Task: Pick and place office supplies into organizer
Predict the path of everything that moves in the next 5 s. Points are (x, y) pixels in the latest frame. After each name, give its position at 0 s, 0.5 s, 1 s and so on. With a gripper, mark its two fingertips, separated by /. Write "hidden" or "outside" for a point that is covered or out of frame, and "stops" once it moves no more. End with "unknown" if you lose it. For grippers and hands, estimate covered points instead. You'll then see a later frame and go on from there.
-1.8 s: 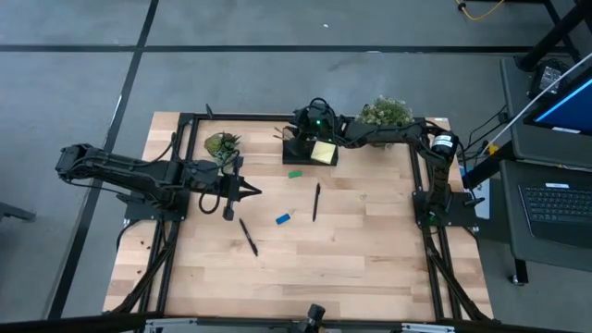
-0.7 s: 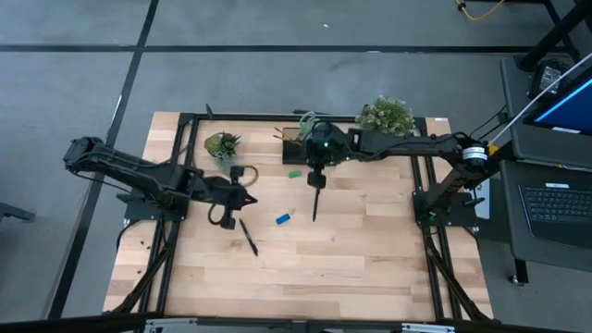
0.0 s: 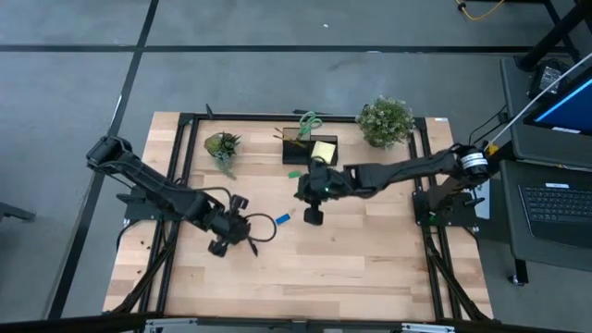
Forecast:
black pen: (249, 237) (249, 237) (249, 237) (250, 238) (253, 234) (252, 226) (253, 209) (262, 166) (274, 138) (285, 127) (286, 124)
robot's left gripper: (243, 228)/(242, 231) (246, 227)/(241, 234) (249, 235)/(244, 240) (252, 241)/(247, 245) (254, 236)/(253, 237) (257, 223)/(256, 224) (259, 212)/(258, 213) (273, 171)/(273, 172) (286, 137)/(286, 138) (297, 119)/(297, 120) (296, 119)/(296, 119)
robot's right gripper: (295, 195)/(295, 195) (292, 211)/(292, 210) (291, 221)/(291, 220) (292, 223)/(292, 223) (292, 219)/(292, 219) (293, 219)/(293, 219) (294, 213)/(294, 213) (299, 193)/(299, 193) (304, 178)/(304, 177) stops

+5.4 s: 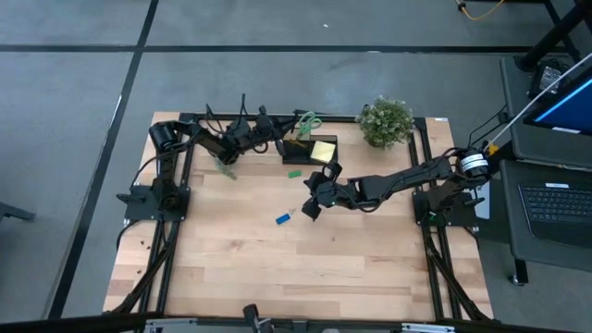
black pen: (289, 125) (290, 127) (292, 137) stops
robot's left gripper: (296, 120)/(297, 121) (296, 120)/(297, 123) (296, 120)/(298, 124) (301, 132)/(301, 136) (294, 163)/(294, 163) (285, 193)/(285, 193) (282, 211)/(282, 211) stops
robot's right gripper: (304, 182)/(305, 182) (304, 183)/(304, 183) (304, 185)/(304, 184) (305, 184)/(305, 184) (308, 186)/(308, 186) (345, 189)/(345, 189) (357, 197)/(357, 197) (366, 199)/(365, 195) (367, 204)/(363, 196) (364, 206)/(360, 198) (363, 201)/(359, 193)

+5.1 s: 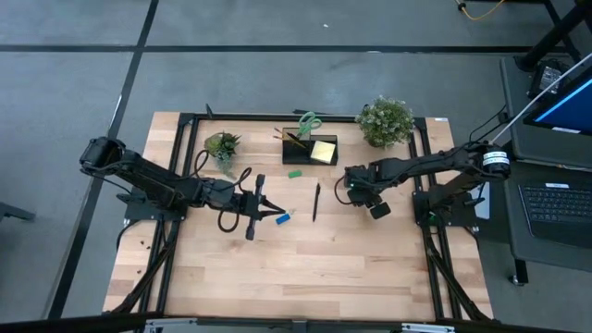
robot's right gripper: (364, 202)/(360, 194) (365, 203)/(360, 195) (364, 204)/(359, 196) (364, 203)/(360, 197) (363, 201)/(361, 197) (357, 199)/(356, 196) (341, 191)/(340, 187) (317, 171)/(316, 167) (306, 160)/(305, 156) (299, 161)/(299, 157) (301, 155)/(301, 151)

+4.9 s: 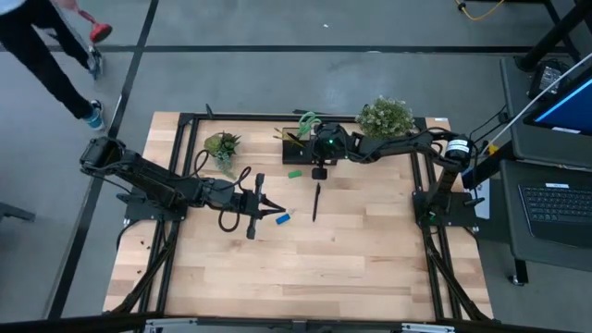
robot's left gripper: (286, 210)/(286, 211) (286, 210)/(286, 211) (286, 210)/(286, 211) (286, 209)/(286, 209) (281, 200)/(281, 201) (278, 194)/(279, 199) (278, 195)/(279, 201) (283, 201)/(284, 206) (290, 218)/(291, 226) (284, 214)/(286, 225) (281, 212)/(285, 222)
robot's right gripper: (300, 155)/(301, 152) (301, 155)/(301, 151) (300, 155)/(301, 151) (301, 151)/(301, 151) (309, 138)/(309, 138) (333, 147)/(333, 147) (333, 177)/(333, 177) (336, 192)/(336, 192) (338, 198)/(338, 198) stops

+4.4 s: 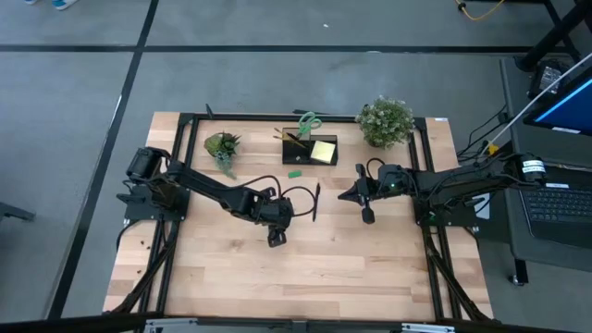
robot's left gripper: (284, 214)/(286, 225) (282, 212)/(285, 222) (282, 213)/(286, 222) (281, 213)/(285, 223) (281, 214)/(285, 223) (282, 216)/(284, 221) (283, 217)/(284, 221) (284, 216)/(284, 221) (289, 201)/(289, 205) (300, 173)/(300, 177) (299, 158)/(299, 163)

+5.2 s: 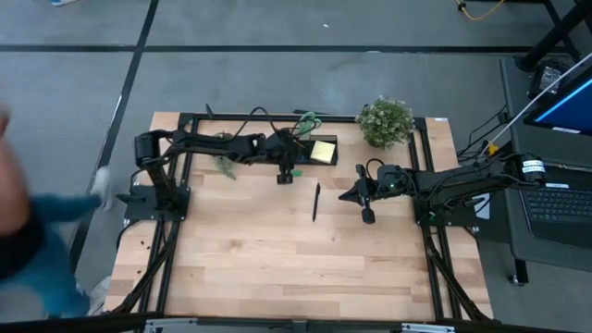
robot's left gripper: (299, 156)/(299, 161) (297, 152)/(297, 157) (297, 153)/(297, 158) (297, 153)/(297, 158) (298, 152)/(298, 157) (298, 171)/(298, 174) (296, 170)/(297, 176) (295, 173)/(296, 180) (294, 171)/(295, 178) (294, 173)/(295, 180) (292, 176)/(294, 182)

